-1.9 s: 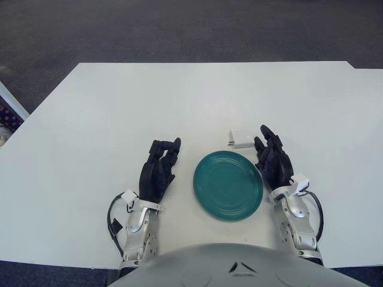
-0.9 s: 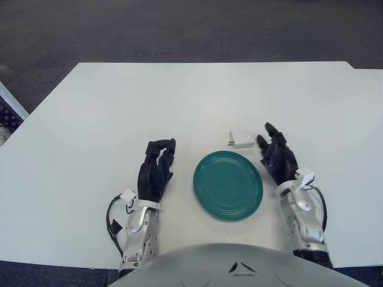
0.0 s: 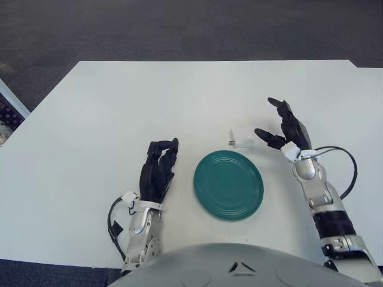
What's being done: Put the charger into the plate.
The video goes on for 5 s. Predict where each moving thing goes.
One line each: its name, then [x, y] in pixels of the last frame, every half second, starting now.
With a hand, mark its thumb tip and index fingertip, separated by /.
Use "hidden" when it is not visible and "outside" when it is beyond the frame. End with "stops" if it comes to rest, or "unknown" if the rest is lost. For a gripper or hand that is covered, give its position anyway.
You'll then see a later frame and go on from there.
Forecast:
left robot hand: [175, 139]/[173, 145] [178, 139]/[176, 146] [181, 140]/[179, 146] [180, 143]/[181, 138] [175, 143]/[173, 140] [175, 142]/[171, 145] [177, 142]/[174, 146] [178, 141]/[177, 147] [179, 143]/[179, 139] [184, 137]/[182, 131] [186, 135]/[184, 129]
right robot hand: [256, 130]/[269, 99] [244, 139]/[251, 104] [242, 144]/[245, 110] [241, 149]/[241, 114] [246, 151]/[245, 119] [252, 153]/[248, 121] [254, 148]/[245, 116] [255, 142]/[243, 113] [258, 139]/[245, 109] [259, 140]/[245, 111] [255, 142]/[242, 113]

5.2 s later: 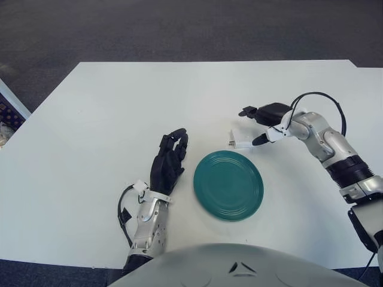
white charger: [242, 139] [242, 139] [242, 139] [240, 135] [242, 130] [245, 130] [249, 133] [248, 131] [245, 125] [239, 143] [233, 161]
left robot hand: [186, 135]/[184, 130] [186, 136]/[185, 133] [184, 136]/[181, 133] [183, 143]/[179, 136] [183, 144]/[177, 134] [184, 147]/[176, 136] [186, 149]/[177, 138] [185, 149]/[175, 137] [182, 147]/[173, 135] [180, 146]/[172, 135] [179, 146]/[170, 134]
right robot hand: [253, 143]/[239, 114] [248, 146]/[235, 118] [243, 151]/[232, 123] [238, 146]/[232, 121] [239, 142]/[233, 119] [244, 142]/[240, 119] [248, 144]/[244, 121] [248, 142]/[244, 119] [244, 139]/[240, 114] [241, 156]/[231, 131] [239, 174]/[223, 147]

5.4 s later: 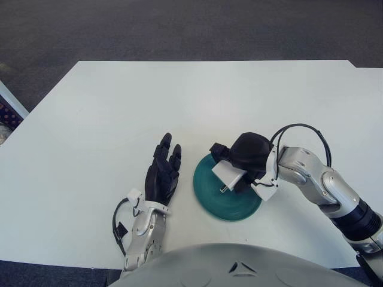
white charger: [229, 175] [232, 184] [230, 184] [226, 182] [229, 177] stops
green plate: [228, 185] [228, 185] [228, 185] [228, 185] [229, 178] stops
left robot hand: [178, 145]/[169, 134] [178, 147]/[166, 136] [178, 147]/[166, 136] [177, 147]/[164, 136] [173, 148]/[160, 137] [170, 146]/[157, 136] [166, 142]/[156, 131] [165, 136]/[156, 126] [171, 123]/[165, 113] [173, 116]/[168, 105] [172, 115]/[167, 104]
right robot hand: [236, 188]/[217, 160] [241, 197]/[219, 169] [238, 196]/[217, 169] [234, 194]/[214, 167] [232, 192]/[203, 157] [230, 185]/[203, 148] [227, 179]/[203, 141] [230, 143]/[220, 106] [252, 122]/[252, 104] [259, 112]/[263, 101] [257, 110]/[261, 99]

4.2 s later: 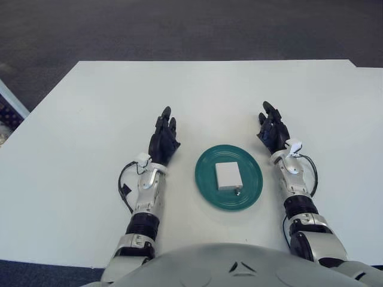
left robot hand: [173, 118]/[168, 108] [173, 114]/[168, 103] [170, 120]/[165, 109] [166, 131]/[160, 121] [161, 137]/[157, 128] [160, 153]/[157, 143] [157, 159]/[154, 149] [153, 162]/[150, 152] [167, 150]/[169, 140] [167, 133]/[168, 123] [169, 133]/[168, 123]
right robot hand: [261, 114]/[264, 103] [258, 111]/[262, 100] [258, 111]/[262, 100] [256, 115]/[260, 105] [258, 116]/[264, 107] [256, 122]/[264, 114] [257, 135]/[264, 127] [259, 149]/[265, 141] [263, 145]/[268, 136] [262, 130]/[265, 120] [259, 129]/[263, 118]

